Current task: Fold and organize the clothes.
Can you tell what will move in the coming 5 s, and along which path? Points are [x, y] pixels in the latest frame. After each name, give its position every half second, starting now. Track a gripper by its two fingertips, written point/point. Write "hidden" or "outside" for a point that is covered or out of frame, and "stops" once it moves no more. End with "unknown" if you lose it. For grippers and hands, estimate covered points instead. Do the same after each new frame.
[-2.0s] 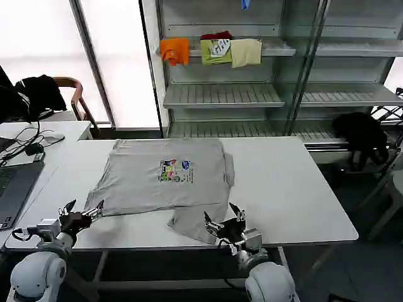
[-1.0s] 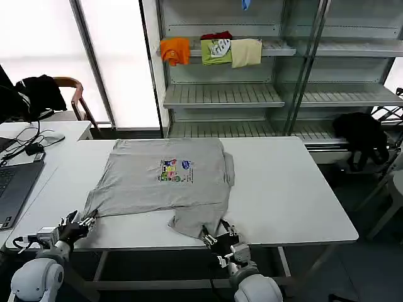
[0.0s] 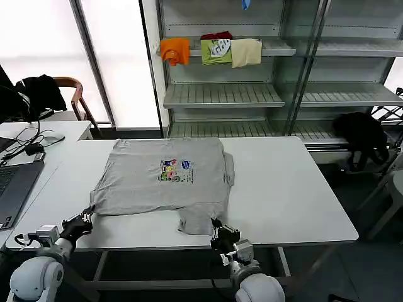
gray printed polo shirt: [167, 180] [167, 175] [167, 168] [166, 163] stops
robot's left gripper: [94, 203]/[94, 203] [98, 182]/[98, 182] [101, 171]/[101, 171] [103, 167]/[103, 167] [95, 166]/[114, 162] [92, 162]/[111, 158] [96, 180]/[115, 179] [95, 185]/[115, 184] [81, 183]/[101, 181] [87, 184]/[105, 182] [97, 184]/[98, 184]
robot's right gripper: [211, 214]/[211, 214] [212, 185]/[212, 185] [211, 158]/[211, 158] [215, 151]/[215, 151] [206, 151]/[224, 146] [209, 145]/[227, 141] [210, 162]/[228, 159] [216, 171]/[235, 168] [219, 174]/[238, 171] [218, 177]/[234, 174] [223, 179]/[223, 179]

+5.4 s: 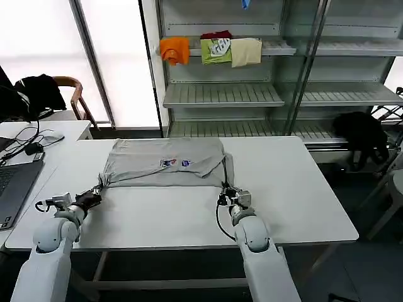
gray printed polo shirt: [167, 163] [168, 167] [169, 173] [169, 187] [168, 199] [167, 204] stops
robot's left gripper: [104, 184]/[104, 184] [97, 181]/[97, 181] [85, 185]/[85, 185] [83, 217]/[83, 217] [82, 232]/[82, 232] [68, 239]/[92, 235] [70, 233]/[94, 230] [63, 214]/[88, 212] [59, 200]/[82, 197] [68, 186]/[90, 184] [85, 173]/[106, 175]
robot's right gripper: [221, 181]/[221, 181] [224, 175]/[224, 175] [227, 178]/[227, 178] [231, 199]/[231, 199] [232, 221]/[232, 221] [221, 232]/[244, 225] [226, 220]/[250, 215] [227, 209]/[251, 204] [226, 199]/[249, 195] [219, 177]/[240, 174] [210, 159]/[229, 156]

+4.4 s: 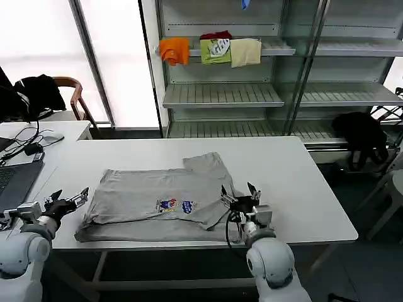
gray printed polo shirt: [167, 204] [167, 204] [167, 204] [167, 204] [167, 204] [167, 203] [167, 203] [164, 204] [161, 204] [159, 204] [159, 209]
robot's left gripper: [66, 189]/[88, 187] [82, 174]/[103, 175] [89, 171]/[109, 173] [95, 170]/[114, 172] [97, 170]/[116, 172] [97, 173]/[115, 174] [103, 173]/[113, 173] [110, 176]/[110, 176] [105, 172]/[106, 172] [102, 167]/[102, 167] [101, 175]/[101, 175]
robot's right gripper: [221, 182]/[243, 179] [209, 162]/[228, 158] [210, 157]/[227, 153] [209, 158]/[226, 154] [210, 163]/[224, 160] [212, 165]/[222, 162] [216, 168]/[216, 168] [215, 169]/[215, 169] [210, 166]/[210, 166] [196, 158]/[196, 158] [202, 168]/[202, 168]

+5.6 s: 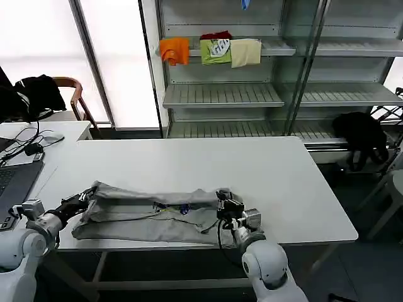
gray printed polo shirt: [159, 215] [160, 217] [160, 218] [161, 218] [161, 218] [161, 218] [163, 218] [150, 216] [129, 213] [127, 213] [124, 213]
robot's left gripper: [96, 188]/[96, 188] [93, 194]/[94, 194] [83, 199]/[103, 201] [75, 199]/[96, 199] [78, 209]/[100, 206] [86, 212]/[98, 209] [95, 213]/[95, 213] [93, 207]/[93, 207] [31, 178]/[32, 178] [44, 167]/[44, 167] [118, 186]/[118, 186]
robot's right gripper: [216, 191]/[216, 191] [219, 202]/[219, 202] [213, 207]/[234, 201] [234, 199]/[256, 193] [255, 167]/[278, 166] [259, 159]/[281, 160] [256, 161]/[279, 163] [258, 162]/[280, 163] [257, 163]/[279, 165] [259, 169]/[280, 171] [260, 171]/[282, 174]

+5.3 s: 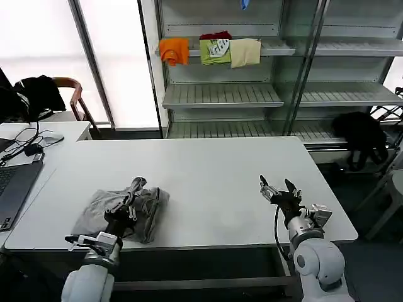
gray printed polo shirt: [122, 213] [122, 213] [122, 214] [122, 214] [122, 214] [122, 214] [122, 214] [124, 214] [89, 200] [44, 182] [58, 185]
robot's left gripper: [134, 193]/[134, 193] [137, 198]/[160, 204] [153, 203]/[175, 209] [158, 201]/[180, 206] [102, 190]/[125, 192] [80, 202]/[101, 202] [87, 209]/[98, 208] [97, 212]/[98, 212] [85, 202]/[86, 202] [27, 167]/[28, 167] [43, 158]/[44, 159]
robot's right gripper: [262, 173]/[283, 176] [260, 175]/[281, 177] [260, 176]/[281, 179] [261, 177]/[282, 179] [259, 177]/[280, 179] [258, 178]/[280, 180] [257, 179]/[278, 181] [258, 180]/[279, 181] [261, 180]/[283, 182] [259, 182]/[280, 184] [265, 186]/[287, 189]

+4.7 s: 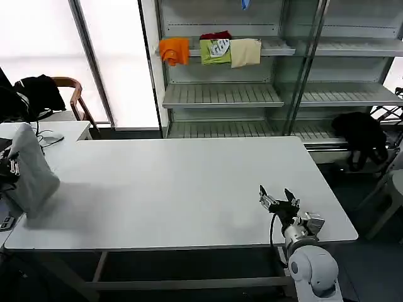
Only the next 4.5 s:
gray printed polo shirt: [26, 175] [79, 192] [138, 185] [157, 193] [164, 196] [164, 196] [164, 196] [164, 196] [174, 195] [188, 197]
robot's left gripper: [16, 151]/[17, 151] [82, 178]/[83, 179] [137, 168]/[138, 168] [175, 169]/[195, 177] [198, 161]/[220, 170] [160, 162]/[182, 169] [131, 169]/[153, 175] [119, 174]/[142, 179] [110, 178]/[133, 182] [111, 184]/[133, 187]
robot's right gripper: [261, 183]/[282, 185] [270, 190]/[291, 193] [278, 192]/[300, 195] [275, 193]/[297, 195] [254, 191]/[275, 192] [207, 185]/[224, 187] [195, 192]/[199, 193] [197, 193]/[197, 193] [205, 188]/[205, 188] [218, 190]/[235, 195]

